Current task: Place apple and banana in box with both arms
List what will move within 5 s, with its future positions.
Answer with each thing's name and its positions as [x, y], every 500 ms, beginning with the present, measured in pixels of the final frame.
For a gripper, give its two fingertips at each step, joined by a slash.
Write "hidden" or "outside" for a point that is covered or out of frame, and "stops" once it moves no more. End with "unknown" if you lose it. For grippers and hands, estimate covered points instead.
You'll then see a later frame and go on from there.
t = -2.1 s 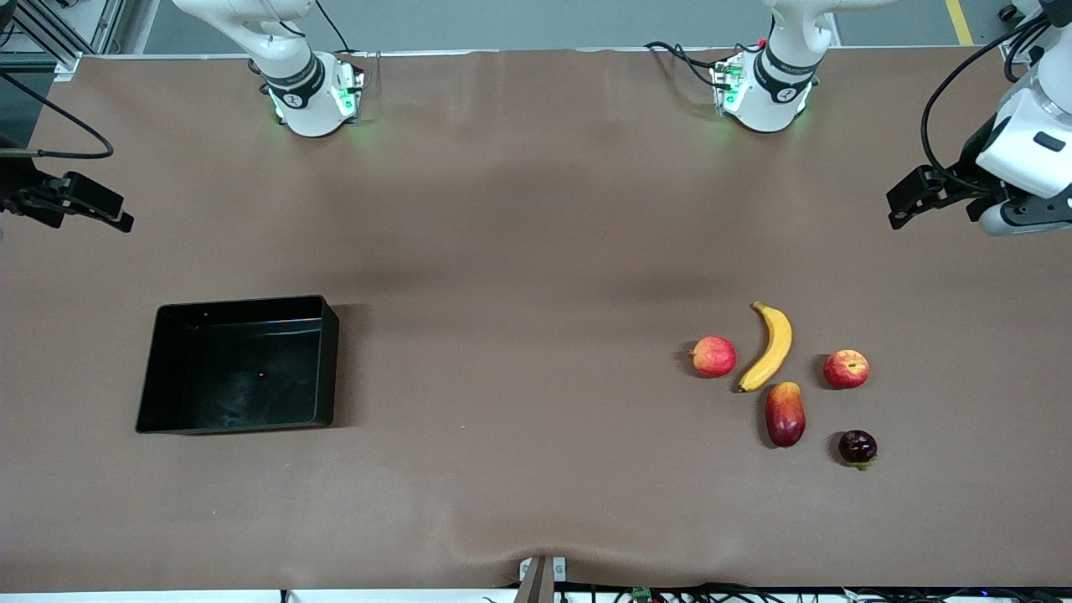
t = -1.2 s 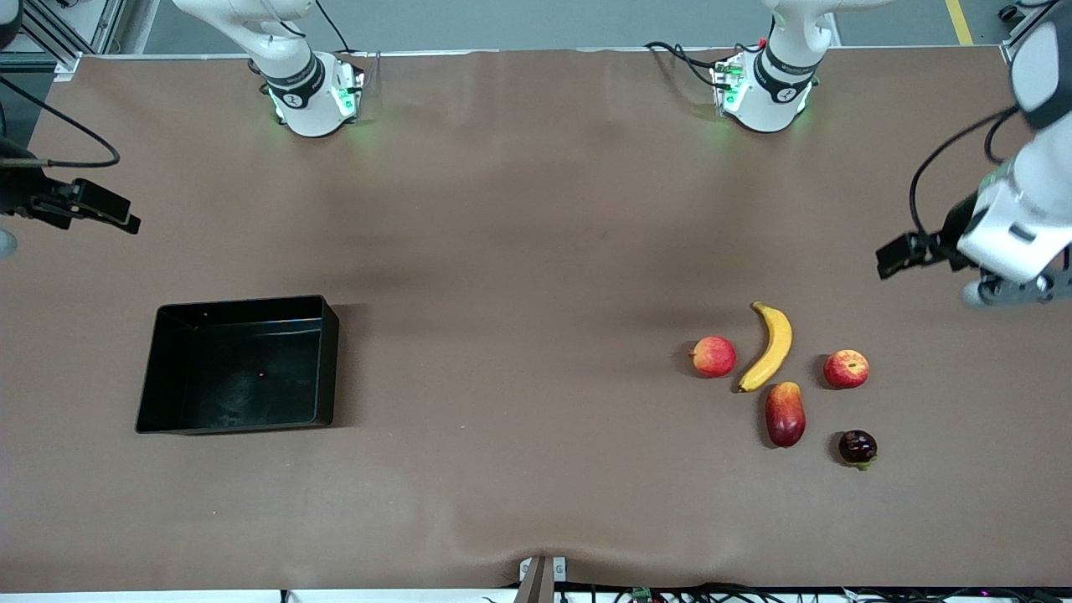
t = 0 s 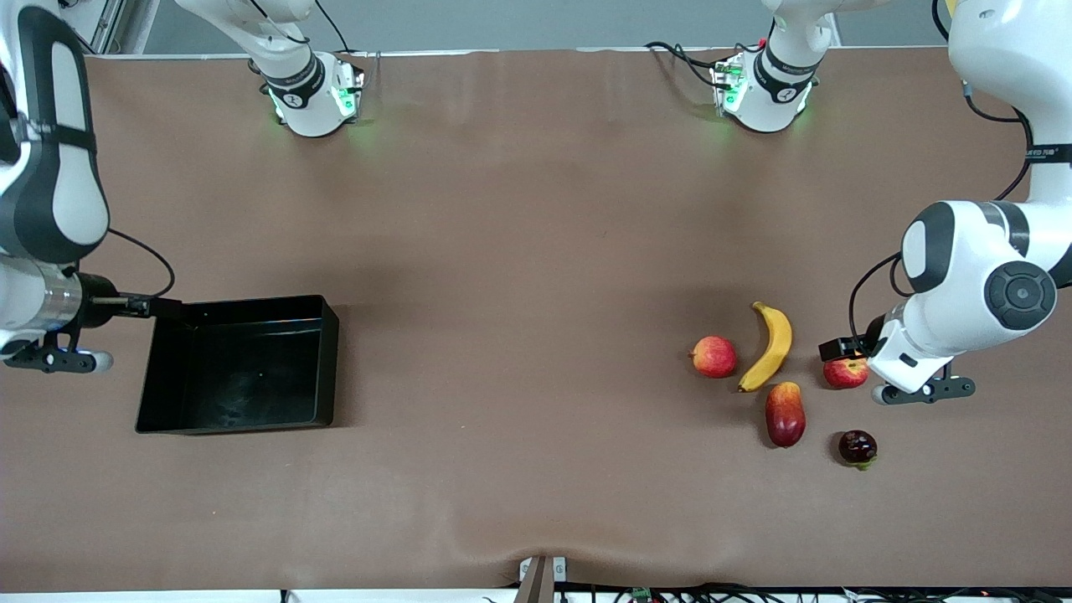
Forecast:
black box: [239, 363] [239, 363] [239, 363] [239, 363] [239, 363] [241, 362] [269, 352] [329, 338] [415, 342] [511, 347] [560, 334]
red apple: [846, 368] [846, 368] [846, 368] [846, 368] [846, 368] [846, 368] [846, 368] [844, 368] [845, 368] [842, 359] [829, 348]
robot's left gripper: [827, 357]/[878, 350] [816, 355]/[866, 345] [821, 352]/[873, 343] [821, 352]/[872, 342] [820, 351]/[871, 342] [837, 365]/[885, 355] [834, 374]/[880, 364] [827, 374]/[861, 367] [831, 378]/[866, 371] [827, 362]/[868, 357] [816, 349]/[857, 345]
robot's right gripper: [131, 308]/[182, 311] [113, 344]/[161, 342] [110, 355]/[155, 349] [118, 361]/[162, 355] [129, 364]/[171, 358] [158, 367]/[177, 363] [189, 359]/[191, 358] [250, 364]/[251, 364] [330, 354]/[331, 354] [430, 337]/[432, 337] [487, 311]/[488, 311]

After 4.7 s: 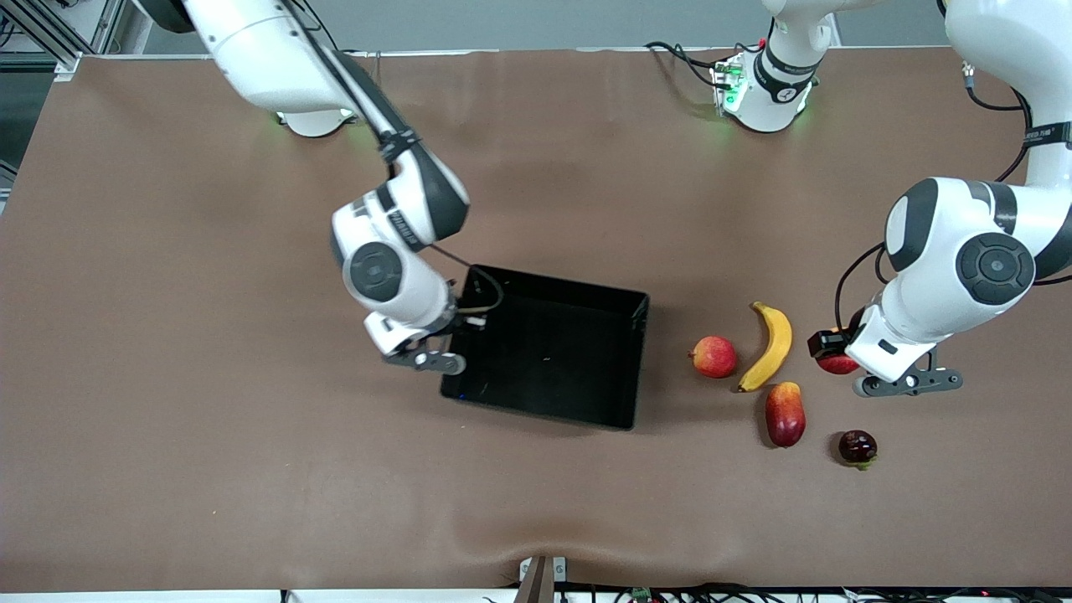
black box: [548, 347] [568, 325] stops
red apple: [837, 353] [824, 345] [795, 342] [748, 340] [711, 336] [650, 326] [634, 323] [626, 322] [618, 320] stops
robot's left gripper: [819, 355]/[860, 351] [805, 347]/[847, 342] [773, 345]/[814, 336] [728, 347]/[766, 336] [690, 346]/[726, 333] [632, 340]/[665, 323] [604, 334]/[634, 317] [599, 328]/[627, 313] [598, 329]/[629, 313] [594, 341]/[632, 321] [615, 354]/[656, 332]
robot's right gripper: [462, 329]/[464, 329] [489, 309]/[490, 309] [490, 303]/[510, 305] [432, 304]/[479, 310] [314, 313]/[364, 318] [215, 318]/[264, 320] [144, 281]/[200, 281] [106, 242]/[170, 241] [62, 199]/[130, 200] [55, 190]/[121, 194] [59, 190]/[124, 195]

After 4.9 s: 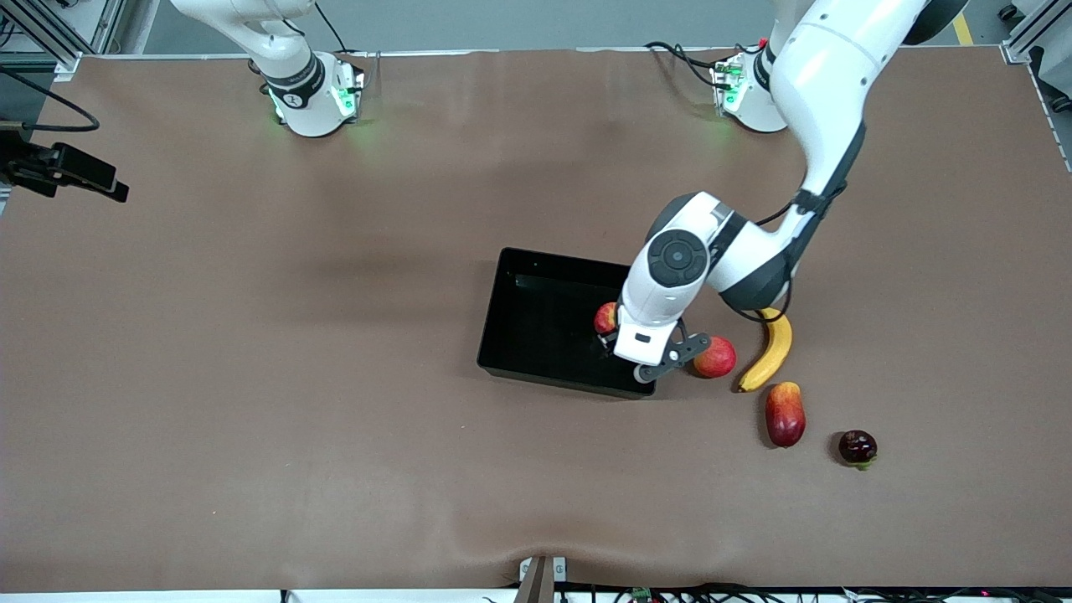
yellow banana: [771, 347] [771, 347] [771, 347] [771, 347] [772, 347] [775, 349] [772, 345] [760, 336] [752, 336] [742, 335] [697, 335]
robot's left gripper: [608, 352]/[649, 330] [665, 366]/[710, 345] [730, 376]/[779, 361] [772, 371]/[821, 364] [762, 355]/[808, 355] [764, 346]/[800, 350] [763, 341]/[782, 345] [767, 325]/[787, 329] [768, 325]/[789, 329] [739, 327]/[761, 330] [689, 324]/[711, 325]

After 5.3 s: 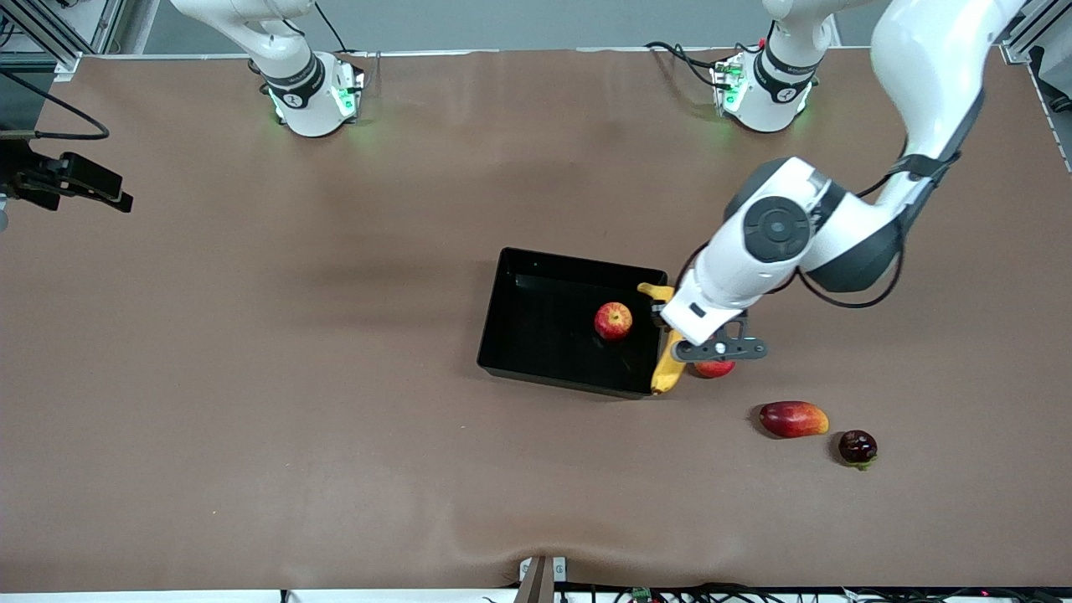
yellow banana: [672, 337] [638, 340] [623, 340] [607, 335] [583, 330] [556, 326] [544, 324] stops
robot's left gripper: [666, 327]/[688, 326] [634, 327]/[656, 326] [619, 329]/[641, 326] [602, 324]/[623, 321] [581, 317]/[602, 315] [554, 314]/[574, 312] [543, 313]/[562, 312] [536, 318]/[564, 316] [567, 349]/[616, 342] [658, 354]/[713, 338] [741, 341]/[802, 322]

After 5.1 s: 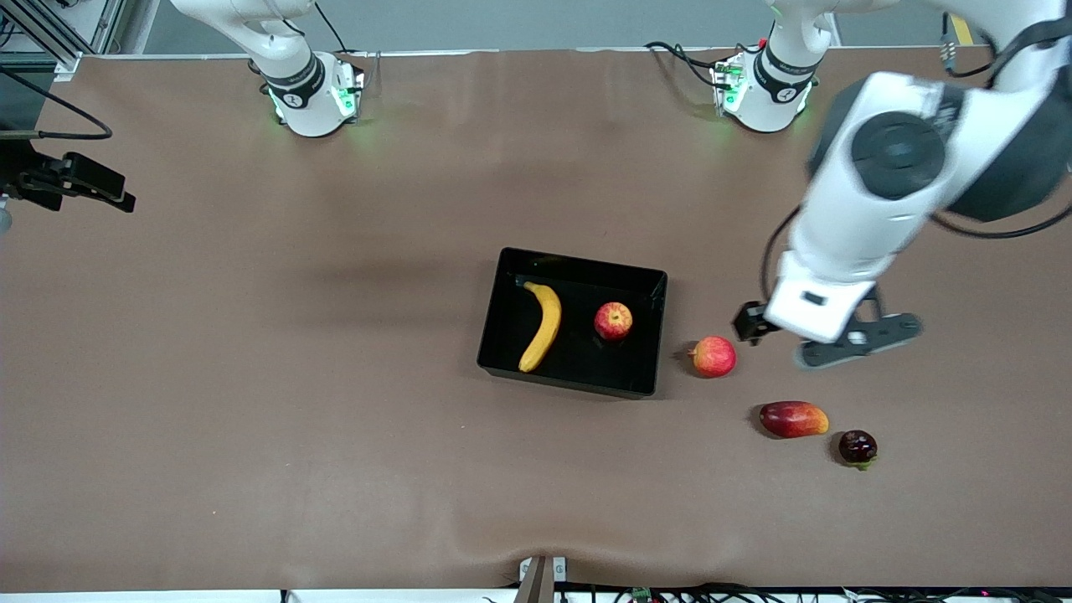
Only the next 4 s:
robot's left gripper: [752, 340]/[814, 321] [832, 334]/[899, 320] [905, 299]/[979, 290] [919, 262]/[995, 253] [927, 215]/[1003, 212] [910, 204]/[985, 202] [884, 202]/[958, 200] [886, 202]/[959, 199] [897, 202]/[972, 199]

